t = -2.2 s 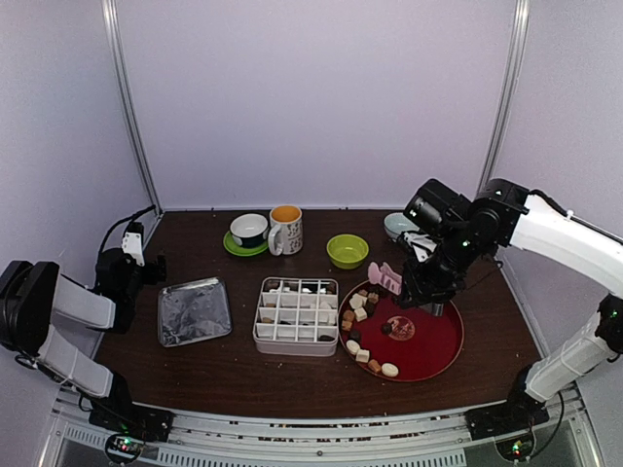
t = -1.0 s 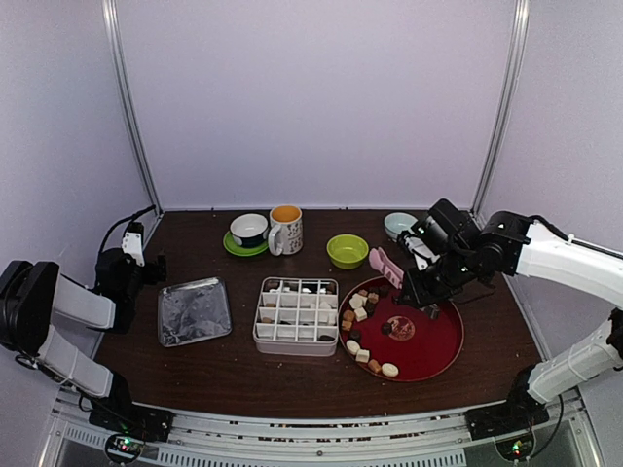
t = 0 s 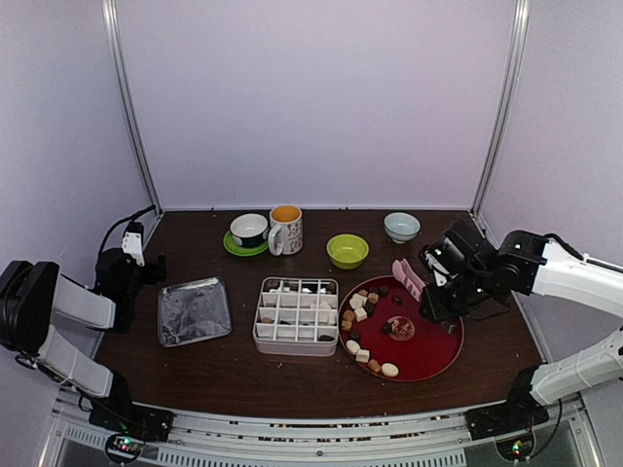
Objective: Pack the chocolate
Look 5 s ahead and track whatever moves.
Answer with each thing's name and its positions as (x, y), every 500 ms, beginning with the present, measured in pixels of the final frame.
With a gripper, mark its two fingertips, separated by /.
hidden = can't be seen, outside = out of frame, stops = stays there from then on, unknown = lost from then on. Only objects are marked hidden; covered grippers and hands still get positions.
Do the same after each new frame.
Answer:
pink-tipped tongs: (419, 290) (414, 304) (403, 309) (397, 311) (394, 310) (390, 307) (390, 308) (390, 304) (389, 293) (351, 315) (345, 331)
light brown chocolate: (373, 298) (373, 298) (373, 298) (373, 298) (373, 298) (373, 298) (373, 298) (369, 292) (362, 283) (314, 308) (308, 329)
robot's right gripper: (421, 311)/(432, 308) (416, 325)/(428, 322) (405, 333)/(417, 329) (400, 330)/(412, 326) (395, 329)/(407, 324) (393, 328)/(405, 324) (394, 329)/(406, 324) (395, 329)/(404, 326) (399, 314)/(407, 311) (364, 338)/(371, 333) (358, 356)/(365, 349)

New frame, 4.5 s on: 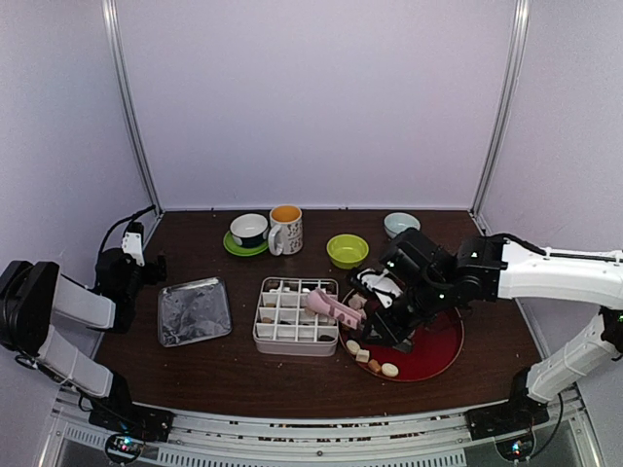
pink-tipped tongs: (348, 317) (344, 332) (341, 331) (360, 310) (378, 319) (379, 325) (376, 328) (374, 326) (359, 319) (339, 321) (328, 324)
light brown chocolate: (311, 310) (307, 330) (306, 337) stops
robot's right gripper: (362, 340)/(369, 335) (358, 356)/(365, 349) (354, 353)/(363, 344) (370, 331)/(380, 323) (392, 342)/(403, 336) (389, 353)/(398, 347) (385, 354)/(394, 347) (383, 346)/(391, 341) (380, 325)/(387, 321) (355, 341)/(361, 336) (338, 346)/(343, 339)

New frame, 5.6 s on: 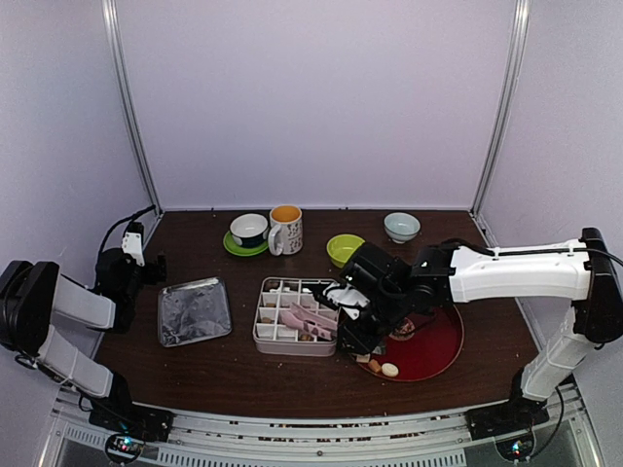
pink-tipped tongs: (322, 328) (320, 323) (318, 322) (315, 318) (314, 318) (310, 319) (305, 318) (300, 317) (309, 309) (321, 305) (330, 304)
robot's left gripper: (129, 248)/(163, 251) (129, 248)/(163, 251) (129, 248)/(163, 251) (129, 248)/(163, 251) (129, 248)/(163, 251) (129, 248)/(163, 251) (129, 248)/(163, 251) (129, 248)/(163, 251) (118, 213)/(153, 211) (185, 256)/(207, 253) (244, 269)/(256, 269)
robot's right gripper: (338, 349)/(347, 340) (335, 342)/(344, 332) (331, 341)/(340, 331) (328, 338)/(338, 331) (325, 339)/(336, 336) (317, 337)/(329, 334) (313, 338)/(327, 335) (308, 334)/(322, 330) (317, 326)/(329, 323) (331, 321)/(342, 318) (337, 323)/(347, 321)

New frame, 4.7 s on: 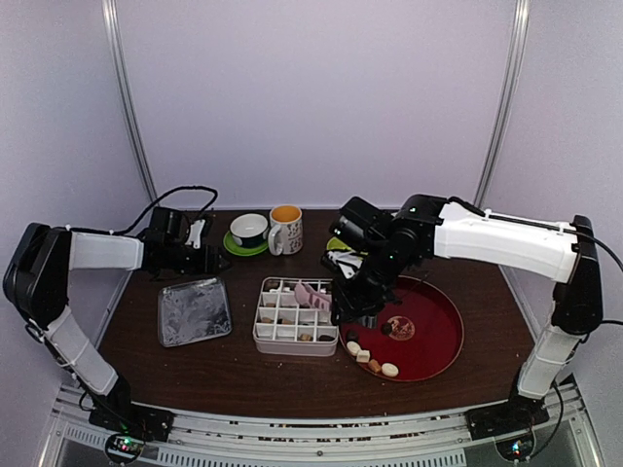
pink-tipped tongs: (326, 304) (333, 305) (334, 305) (341, 321) (350, 326) (358, 318) (363, 311) (367, 306) (369, 305) (373, 305) (374, 308)
white compartment box: (296, 316) (296, 316) (296, 316) (299, 333) (303, 353) (306, 361) (306, 361) (306, 361) (306, 361) (306, 361) (303, 350)
light brown chocolate: (306, 338) (306, 338) (306, 338) (312, 354) (322, 371) (328, 378) (328, 378) (328, 378) (328, 378) (328, 378) hidden
light brown chocolate: (286, 321) (286, 321) (286, 321) (291, 341) (299, 364) (303, 374) (303, 374) (303, 374) (303, 374) (303, 374) hidden
white square chocolate: (362, 356) (362, 356) (362, 356) (363, 356) (364, 356) (364, 356) (364, 356) (364, 356) (364, 356) (364, 356) (377, 352)
robot's left gripper: (217, 265)/(232, 264) (259, 271)/(266, 271) (277, 274)/(278, 274) (273, 296)/(274, 296) (278, 319)/(279, 319) (265, 316)/(271, 318) (241, 291)/(269, 301) (263, 307)/(278, 315) (283, 310)/(296, 321) (286, 318)/(294, 325) (283, 316)/(285, 318)
robot's right gripper: (334, 321)/(345, 319) (339, 323)/(349, 321) (340, 324)/(350, 321) (346, 338)/(355, 334) (365, 350)/(373, 344) (371, 339)/(380, 334) (377, 328)/(386, 323) (377, 327)/(386, 322) (379, 324)/(388, 319) (383, 326)/(392, 322) (384, 330)/(393, 325)

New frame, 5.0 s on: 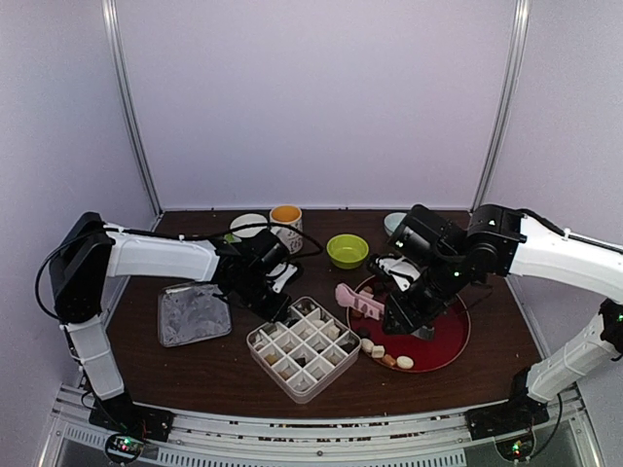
pink-tipped tongs: (374, 308) (382, 317) (400, 333) (409, 348) (407, 350) (405, 353) (403, 334) (384, 328) (368, 330) (366, 326) (374, 320)
white compartment box: (303, 349) (288, 340) (292, 333) stops
light brown chocolate: hidden (303, 347) (308, 339) (313, 339) stops
white square chocolate: (378, 351) (378, 351) (378, 351) (378, 351) (378, 351) (378, 351) hidden hidden hidden (329, 341) (329, 341)
robot's left gripper: (281, 316)/(283, 317) (253, 323)/(254, 323) (258, 319)/(264, 318) (256, 301)/(268, 299) (239, 280)/(254, 278) (213, 268)/(231, 264) (199, 267)/(218, 263) (199, 270)/(217, 266) (208, 279)/(229, 276) (209, 281)/(234, 279) (211, 276)/(239, 280)
robot's right gripper: (384, 330)/(393, 325) (394, 336)/(403, 331) (419, 358)/(431, 351) (422, 366)/(433, 359) (421, 370)/(432, 363) (419, 371)/(430, 364) (418, 353)/(425, 348) (402, 346)/(409, 341) (382, 349)/(391, 343) (381, 347)/(392, 337) (414, 356)/(425, 346)

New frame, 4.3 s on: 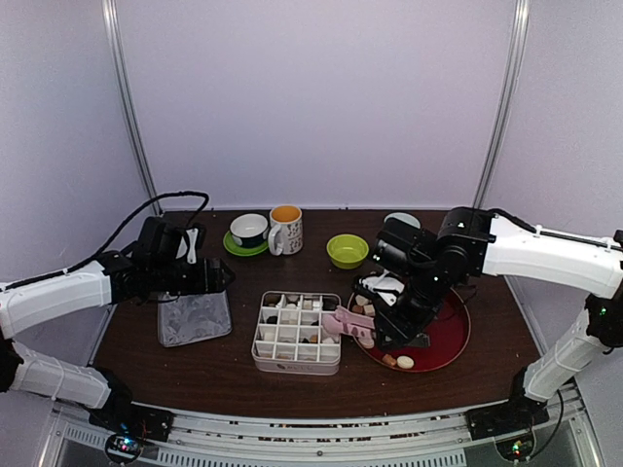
pink-tipped tongs: (363, 328) (371, 322) (380, 317) (386, 312) (385, 313) (385, 309) (386, 304) (387, 300) (370, 334) (368, 343) (381, 324)
white square chocolate: (369, 310) hidden hidden hidden (369, 310) (367, 304) (366, 298) (364, 291) hidden hidden hidden
robot's right gripper: (380, 348)/(391, 338) (402, 352)/(414, 342) (416, 341)/(428, 333) (400, 333)/(412, 325) (398, 333)/(410, 326) (398, 334)/(409, 327) (398, 333)/(407, 328) (401, 319)/(409, 315) (391, 353)/(396, 346) (390, 362)/(396, 353) (386, 361)/(395, 348)

